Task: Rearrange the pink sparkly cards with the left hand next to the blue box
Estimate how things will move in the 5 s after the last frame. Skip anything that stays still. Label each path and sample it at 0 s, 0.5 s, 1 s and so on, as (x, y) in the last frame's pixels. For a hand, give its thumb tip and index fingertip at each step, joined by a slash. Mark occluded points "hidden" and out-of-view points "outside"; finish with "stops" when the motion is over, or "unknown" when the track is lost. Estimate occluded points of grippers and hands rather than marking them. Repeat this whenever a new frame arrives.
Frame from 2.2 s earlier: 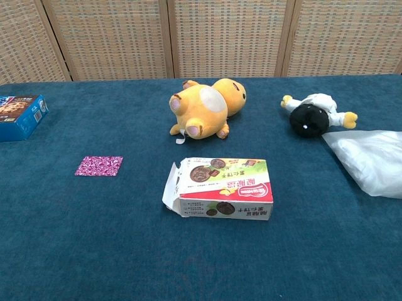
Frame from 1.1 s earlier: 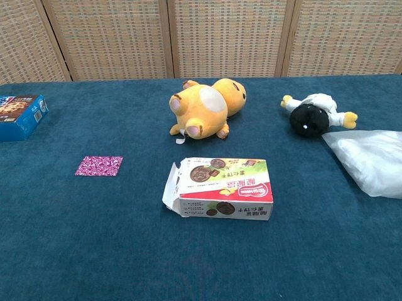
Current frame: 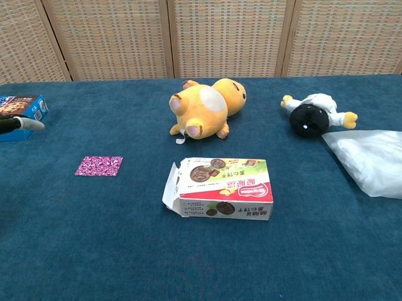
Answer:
pink patterned card: (99, 166) (99, 166) (99, 166) (98, 166) (87, 165) (57, 166) (31, 169) (24, 170) stops
pink patterned card: (99, 166) (99, 166) (99, 166) (99, 166) (95, 166) (87, 166) (87, 166) (87, 166) (87, 166) (87, 167) (78, 173)
left robot hand: (0, 157)/(43, 127) (46, 166)/(80, 142) (70, 179)/(101, 157) (81, 185)/(109, 164) (68, 189)/(97, 166) (35, 192)/(67, 167) (22, 181)/(55, 156) (47, 173)/(76, 148) (78, 181)/(104, 158) (79, 186)/(105, 163) (70, 196)/(99, 171)

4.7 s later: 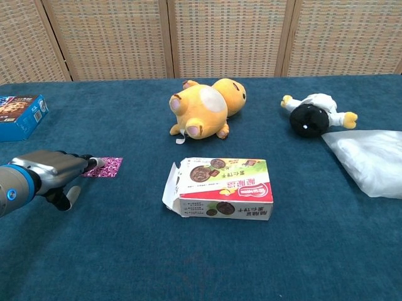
pink patterned card: (87, 167) (74, 177) (62, 190) (59, 199) stops
left robot hand: (77, 188)/(104, 164) (66, 200)/(97, 175) (47, 215)/(83, 188) (42, 205)/(80, 172) (47, 172)/(74, 127) (57, 155)/(74, 108) (73, 166)/(87, 130) (86, 173)/(98, 141) (89, 177)/(100, 148) (89, 180)/(100, 154) (89, 180)/(100, 157)

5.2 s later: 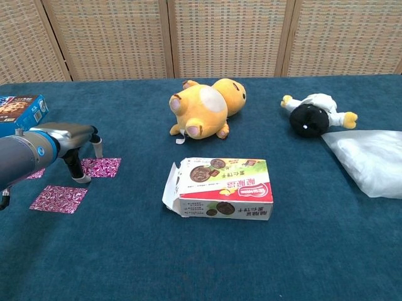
pink patterned card: (98, 167) (97, 166) (87, 160) (55, 155) (22, 159) (16, 164) (22, 169) stops
left robot hand: (89, 180)/(99, 157) (88, 178)/(98, 156) (77, 172)/(88, 150) (45, 166)/(55, 145) (11, 170)/(22, 149) (7, 174)/(16, 153) (15, 177)/(22, 158) (34, 188)/(47, 161) (32, 204)/(56, 166) (42, 214)/(66, 176) (45, 216)/(69, 178)

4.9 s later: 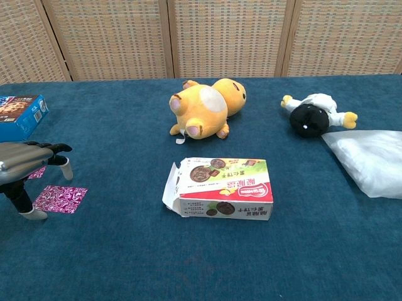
pink patterned card: (58, 199) (58, 199) (58, 199) (58, 199) (58, 199) (58, 199) (58, 197) (57, 190) (36, 162) (18, 149) (14, 152)
left robot hand: (45, 216)/(69, 178) (46, 216)/(69, 177) (48, 216)/(71, 179) (49, 215)/(70, 182) (50, 215)/(69, 185) (50, 216)/(68, 187) (49, 212)/(66, 184) (48, 203)/(64, 176) (27, 172)/(39, 153) (10, 159)/(19, 142) (7, 164)/(15, 144)

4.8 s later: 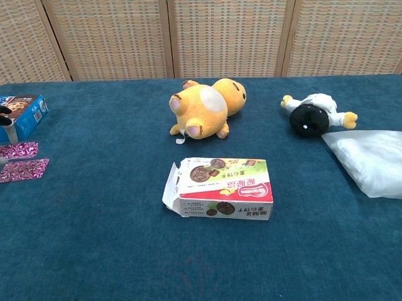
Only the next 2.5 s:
pink patterned card: (14, 150) (15, 155) (14, 158) (18, 164) (21, 167) (21, 167)
left robot hand: (6, 161)/(14, 142) (9, 169)/(17, 147) (9, 172)/(16, 150) (9, 172)/(17, 146) (13, 163)/(24, 130) (7, 144)/(16, 104)

